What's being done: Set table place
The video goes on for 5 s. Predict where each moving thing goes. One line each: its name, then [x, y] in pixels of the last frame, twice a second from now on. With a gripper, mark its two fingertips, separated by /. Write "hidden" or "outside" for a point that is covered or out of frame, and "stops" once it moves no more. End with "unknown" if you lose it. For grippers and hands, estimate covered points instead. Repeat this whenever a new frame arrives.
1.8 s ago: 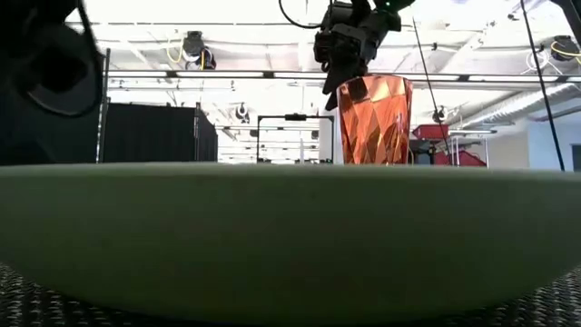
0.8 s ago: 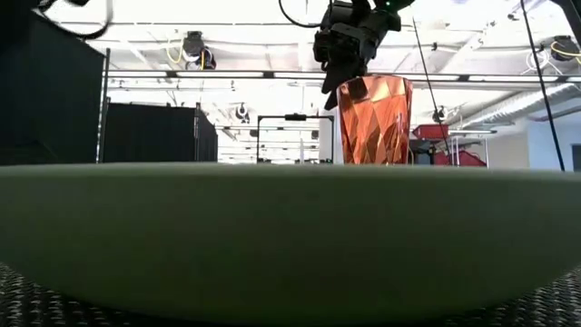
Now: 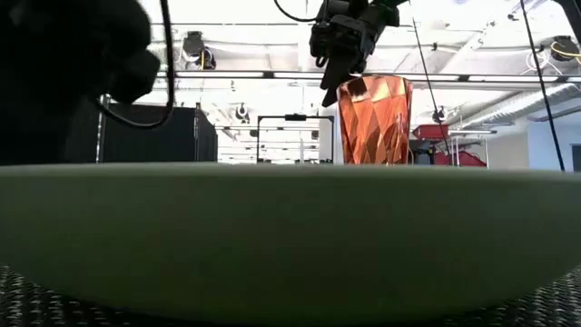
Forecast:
left gripper: [45, 189]/[64, 185] [18, 213]/[38, 209] outside outside outside outside [56, 186]/[83, 180] [75, 164]/[102, 159] [102, 144]/[127, 140] [139, 153]/[163, 149] [176, 162]/[199, 158]
right gripper: [321, 89]/[323, 106] [321, 89]/[323, 106] [321, 89]/[323, 106] [320, 89]/[322, 106] [321, 89]/[323, 106] [322, 89]/[324, 106] [323, 89]/[326, 108] [321, 86]/[327, 107] [321, 87]/[329, 108] [331, 105]/[339, 122] [341, 123]/[350, 136]

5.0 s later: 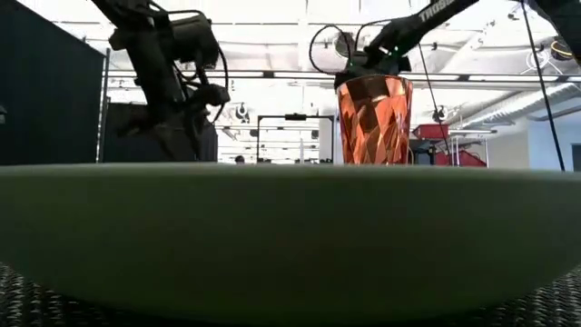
metal fork: hidden hidden hidden hidden hidden hidden [198, 145] [172, 102] [119, 47] [82, 31] [60, 86]
left gripper: [176, 162]/[199, 158] [173, 175]/[198, 171] [171, 188]/[196, 185] [168, 202]/[195, 198] [176, 202]/[190, 200] [185, 194]/[194, 192] [202, 155]/[209, 153] [181, 105]/[188, 101] [126, 56]/[135, 50] [53, 21]/[64, 15] outside
right gripper: [341, 123]/[350, 136] [332, 130]/[340, 142] [323, 137]/[331, 148] [314, 144]/[322, 154] [315, 145]/[323, 155] [315, 145]/[323, 155] [322, 140]/[330, 152] [346, 109]/[360, 120] [378, 70]/[386, 83] [412, 85]/[417, 100] [411, 84]/[417, 105]

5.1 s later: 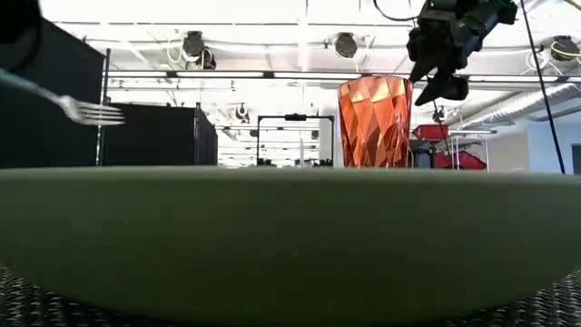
metal fork: [56, 100] [29, 137] hidden hidden hidden hidden hidden hidden hidden hidden hidden
left gripper: outside outside outside outside outside outside outside outside [18, 84]/[54, 60] [36, 173]/[62, 165] [32, 200]/[59, 193]
right gripper: [409, 82]/[416, 104] [382, 45]/[393, 75] [388, 17]/[398, 60] [394, 0]/[403, 48] [398, 0]/[406, 44] [401, 0]/[409, 39] [401, 0]/[408, 35] [397, 0]/[404, 31] stops

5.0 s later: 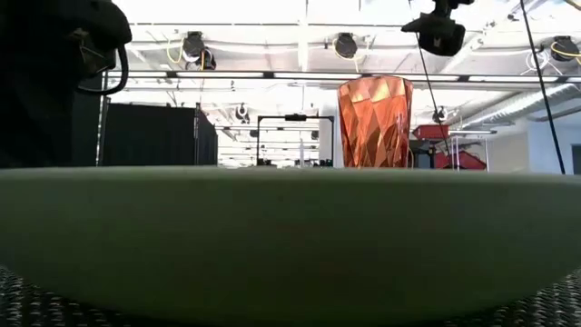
left gripper: [32, 200]/[59, 193] [20, 213]/[45, 207] [5, 216]/[23, 211] [9, 207]/[29, 202] outside outside outside outside outside outside outside

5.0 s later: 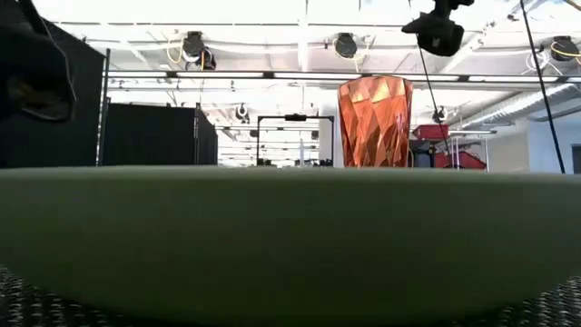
left gripper: outside outside outside outside outside [0, 186]/[18, 177] [96, 84]/[117, 73] [166, 54]/[178, 45] [208, 33]/[218, 27] [174, 38]/[185, 36] [186, 50]/[196, 50]
right gripper: [396, 0]/[401, 29] [396, 0]/[401, 29] [396, 0]/[401, 29] [396, 0]/[401, 29] [395, 0]/[401, 29] [395, 0]/[400, 29] [390, 0]/[394, 35] [389, 14]/[395, 47] [384, 50]/[393, 70] [380, 55]/[393, 69] [386, 116]/[399, 130]

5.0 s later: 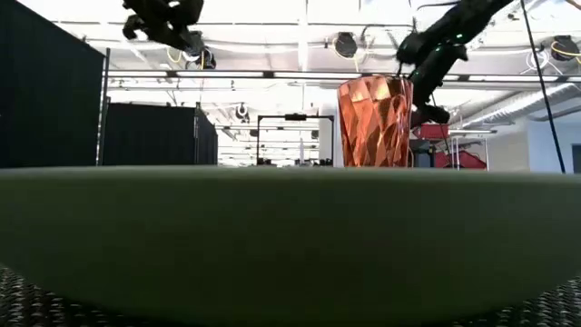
metal table knife: hidden hidden hidden hidden hidden hidden hidden hidden hidden [500, 158] [527, 132]
left gripper: [186, 50]/[196, 50] [187, 56]/[197, 54] [188, 60]/[198, 56] [191, 58]/[200, 55] stops
right gripper: [386, 116]/[399, 130] [419, 160]/[441, 166] [452, 182]/[479, 184] [487, 179]/[512, 181] [508, 182]/[534, 184] [510, 188]/[538, 190] [518, 202]/[537, 203] [514, 197]/[526, 198] [501, 178]/[510, 178] [488, 159]/[494, 159] [509, 138]/[515, 136]

